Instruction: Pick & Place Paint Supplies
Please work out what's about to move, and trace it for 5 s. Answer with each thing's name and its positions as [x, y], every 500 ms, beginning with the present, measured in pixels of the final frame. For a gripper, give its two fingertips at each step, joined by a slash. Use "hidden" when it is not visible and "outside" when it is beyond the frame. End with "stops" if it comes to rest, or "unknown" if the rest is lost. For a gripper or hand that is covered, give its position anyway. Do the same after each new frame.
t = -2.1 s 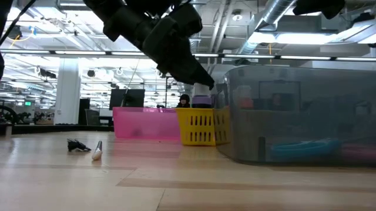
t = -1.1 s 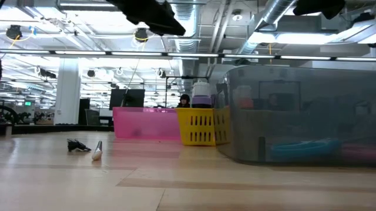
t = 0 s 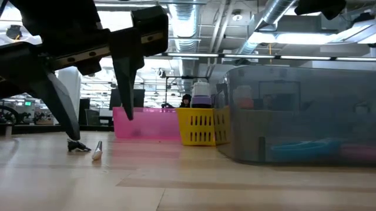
paintbrush with pale bristles: [98, 151] [102, 150] [105, 150] [108, 150] [108, 150] [109, 150] [109, 150] [109, 150] [109, 150] [108, 150] [114, 128]
robot's left gripper: [125, 116]/[75, 134] [132, 121]/[82, 134] [122, 146]/[93, 153] [125, 143]/[113, 146] [121, 143]/[106, 146] [125, 165]/[112, 168] [130, 161]/[118, 162] [123, 164]/[111, 165] [119, 165]/[107, 166] [112, 171]/[105, 171] [117, 154]/[117, 154]

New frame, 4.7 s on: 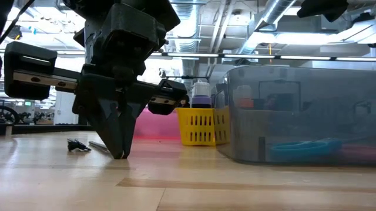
paintbrush with pale bristles: [107, 150] [119, 114] [134, 80] [158, 60] [159, 70] [145, 64] [161, 13] hidden hidden hidden hidden
robot's left gripper: [113, 170]/[111, 170] [120, 135]/[120, 135] [169, 63]/[169, 63] [191, 46]/[191, 46] [179, 51]/[179, 51] [155, 45]/[155, 45] outside outside outside stops
robot's right gripper: [303, 8]/[299, 15] [303, 8]/[299, 15] [303, 9]/[299, 15] [303, 9]/[299, 15] [304, 14]/[301, 20] [296, 14]/[294, 19] outside/[243, 0] outside outside outside outside

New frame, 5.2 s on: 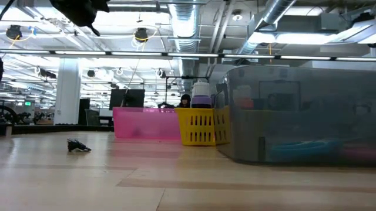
paintbrush with pale bristles: hidden hidden hidden hidden [186, 15] [186, 12] [184, 12] [181, 13] [178, 28] hidden hidden
robot's left gripper: outside [182, 2]/[184, 12] outside/[180, 14] [184, 1]/[181, 14] [185, 6]/[182, 17] [185, 3]/[182, 13] [185, 2]/[183, 10] [179, 7]/[179, 8] [170, 31]/[170, 32] [178, 29]/[178, 29] [168, 61]/[168, 61]
robot's right gripper: outside outside [200, 6]/[200, 7] [199, 21]/[199, 21] [189, 23]/[189, 23] [189, 22]/[189, 22] [188, 19]/[188, 20] [185, 10]/[185, 16] [191, 3]/[191, 16] outside [227, 4]/[224, 16]

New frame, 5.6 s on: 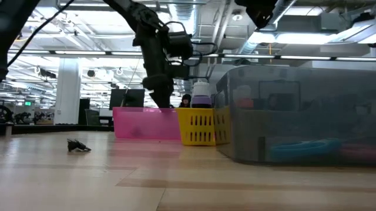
paintbrush with black bristles: [78, 145] [78, 145] [78, 145] [78, 145] [78, 145] [78, 145] [78, 145] [78, 145] [78, 145] [71, 145] [64, 143]
robot's left gripper: [167, 116]/[167, 116] [165, 125]/[165, 125] [163, 125]/[163, 125] [165, 124]/[165, 125] [165, 112]/[164, 113] [148, 65]/[146, 63] [143, 60]/[130, 58] [113, 96]/[87, 97] [91, 142]/[59, 147] [86, 148]/[66, 152] [85, 149]/[83, 150]
robot's right gripper: outside/[235, 4] outside outside outside outside [245, 4]/[241, 15] outside/[244, 10] outside/[246, 6] stops

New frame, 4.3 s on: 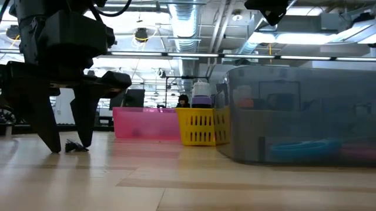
paintbrush with black bristles: [75, 146] [65, 144] [62, 142] hidden hidden hidden hidden hidden hidden hidden hidden
robot's left gripper: [87, 147]/[61, 153] [87, 148]/[76, 151] [84, 147]/[81, 147] [131, 75]/[130, 75] [175, 38]/[175, 38] outside outside outside outside outside outside
robot's right gripper: outside/[246, 7] outside/[246, 7] outside/[246, 7] outside/[249, 11] outside/[247, 8] outside outside outside outside outside outside

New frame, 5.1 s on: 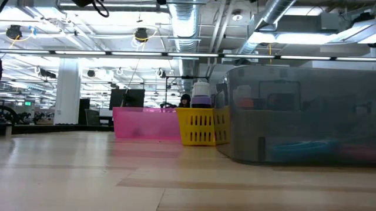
paintbrush with black bristles: hidden hidden hidden [211, 8] [206, 8] [206, 6] [205, 6] [204, 6] [200, 8] [184, 19] [177, 38]
robot's left gripper: outside outside [191, 5]/[195, 6] outside/[191, 7] outside/[191, 10] outside/[193, 6] outside outside outside [188, 8]/[187, 9] [167, 44]/[167, 44]
robot's right gripper: outside [202, 2]/[202, 2] outside [211, 16]/[211, 16] [206, 17]/[206, 17] [206, 16]/[206, 16] [206, 17]/[206, 17] [206, 16]/[206, 16] [203, 6]/[203, 8] outside/[203, 5] [223, 9]/[220, 23]

